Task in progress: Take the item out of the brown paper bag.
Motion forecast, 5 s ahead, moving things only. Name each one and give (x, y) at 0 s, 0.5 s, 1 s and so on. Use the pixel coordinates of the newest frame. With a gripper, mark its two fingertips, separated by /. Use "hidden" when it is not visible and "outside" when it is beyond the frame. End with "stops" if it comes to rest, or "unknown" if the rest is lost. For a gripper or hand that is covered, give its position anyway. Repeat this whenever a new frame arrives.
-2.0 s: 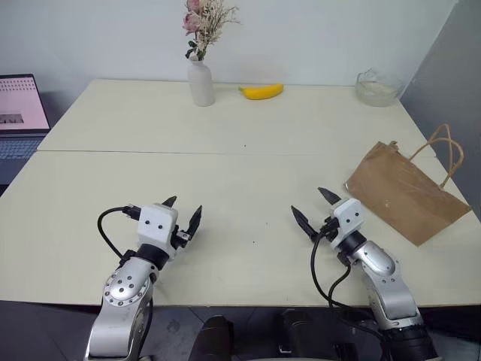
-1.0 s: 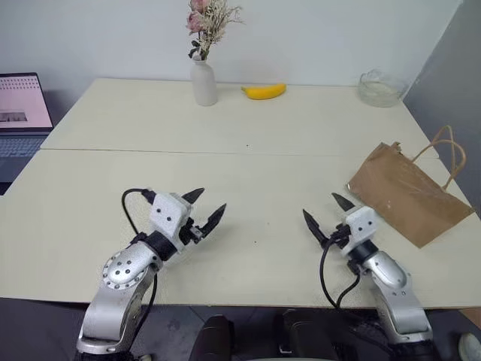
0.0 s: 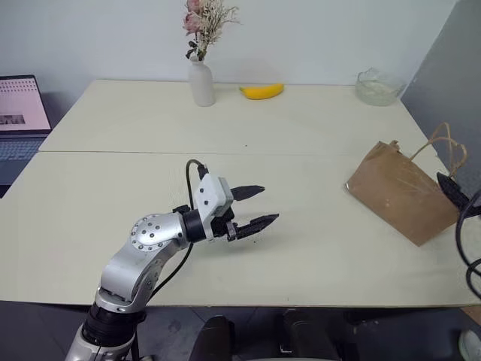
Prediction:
brown paper bag: (406, 191) (406, 191) (406, 191) (398, 190) (331, 147) (234, 169) (228, 156) (235, 162) (238, 162) stops
left gripper: (265, 189)/(280, 214) (266, 189)/(281, 214) (274, 188)/(287, 219) (270, 189)/(283, 219) (240, 187)/(260, 210) (215, 201)/(238, 219) (210, 200)/(233, 218) (213, 199)/(238, 217) (216, 197)/(240, 216) (219, 198)/(242, 217) (216, 188)/(234, 205)
right gripper: (437, 172)/(479, 158) (427, 148)/(464, 135) (417, 138)/(437, 134) (417, 126)/(421, 123) (325, 82)/(328, 77) (216, 113)/(218, 108) (199, 103)/(201, 97) (208, 122)/(208, 112) (232, 142)/(234, 117) (258, 103)/(265, 78) (280, 128)/(291, 106)

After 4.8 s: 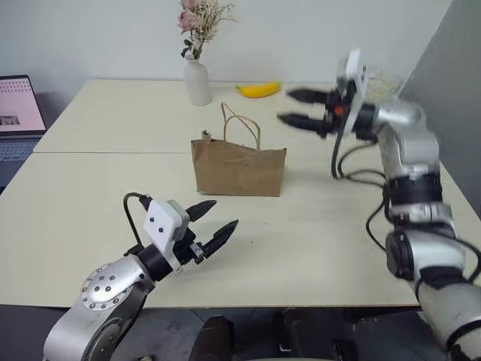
brown paper bag: (238, 164) (239, 164) (241, 164) (241, 170) (242, 187) (243, 205) (243, 216) (243, 216) (245, 202) (246, 196) (245, 192)
left gripper: (217, 201)/(238, 220) (214, 170)/(228, 183) (210, 138)/(217, 146) (214, 139)/(216, 144) (215, 179)/(212, 193) (215, 220)/(208, 241) (226, 242)/(217, 267) (243, 251)/(238, 265) (256, 213)/(255, 217) (257, 194)/(257, 197) (255, 184)/(255, 187)
right gripper: (277, 116)/(286, 92) (285, 147)/(298, 127) (293, 178)/(311, 161) (297, 203)/(316, 188) (296, 227)/(310, 207) (294, 251)/(305, 226) (293, 263)/(300, 235) (292, 273)/(297, 244) (270, 297)/(270, 264) (258, 291)/(257, 267) (250, 278)/(250, 266)

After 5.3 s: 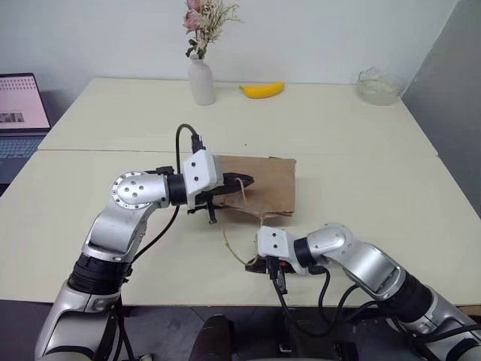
left gripper: (253, 178)/(253, 181) (254, 179)/(254, 182) (253, 181)/(254, 184) (253, 175)/(253, 178) (244, 136)/(245, 139) (242, 115)/(243, 118) (258, 140)/(259, 143) (255, 136)/(256, 139) (250, 123)/(251, 126) (249, 118)/(250, 122) (245, 115)/(245, 119)
right gripper: (245, 269)/(246, 265) (265, 281)/(261, 255) (258, 270)/(251, 248) (250, 266)/(245, 258) (257, 269)/(256, 265) (259, 268)/(256, 255) (265, 269)/(257, 236) (264, 256)/(259, 219) (234, 218)/(234, 185) (232, 211)/(231, 184) (228, 210)/(226, 184)

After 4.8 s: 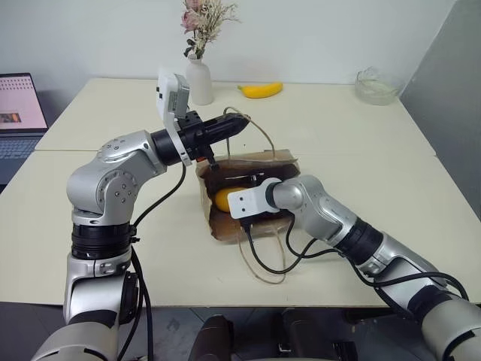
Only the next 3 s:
brown paper bag: (249, 194) (243, 184) (239, 174) (233, 175) (227, 177) (224, 177) (222, 172)
yellow mango: (238, 200) (226, 193) (225, 174) (277, 175) (329, 176) (346, 176) (354, 176)
left gripper: (249, 117)/(250, 120) (238, 113)/(239, 116) (232, 97)/(233, 101) (229, 107)/(230, 110) (227, 116)/(228, 119) (223, 115)/(225, 119) (210, 111)/(219, 122)
right gripper: (232, 211)/(229, 188) (222, 208)/(221, 178) (229, 196)/(232, 155) (278, 192)/(284, 160) (328, 188)/(336, 165) (324, 188)/(337, 162) (295, 187)/(313, 152)

